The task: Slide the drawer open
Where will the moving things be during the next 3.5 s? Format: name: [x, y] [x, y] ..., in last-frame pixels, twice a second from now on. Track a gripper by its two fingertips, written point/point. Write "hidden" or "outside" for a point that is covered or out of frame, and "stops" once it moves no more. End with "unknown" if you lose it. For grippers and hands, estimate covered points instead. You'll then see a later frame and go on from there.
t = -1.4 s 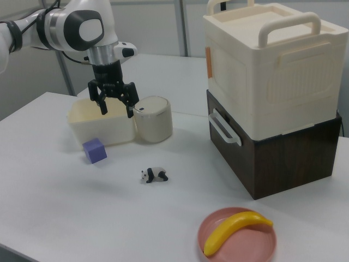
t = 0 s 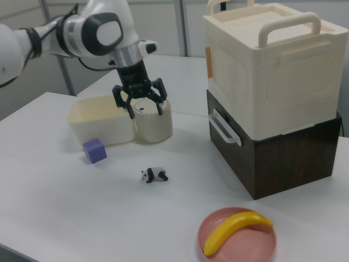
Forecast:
wooden drawer with white handle: [230, 129] [230, 129] [229, 129] [225, 132] [221, 136] [215, 139] stops
gripper: [161, 114]/[135, 118] [210, 116]/[188, 127] [221, 128]/[202, 138] [216, 126]/[201, 134] [195, 130]/[180, 138] [179, 132]/[163, 141] [179, 109]/[159, 117] [126, 106]/[105, 104]

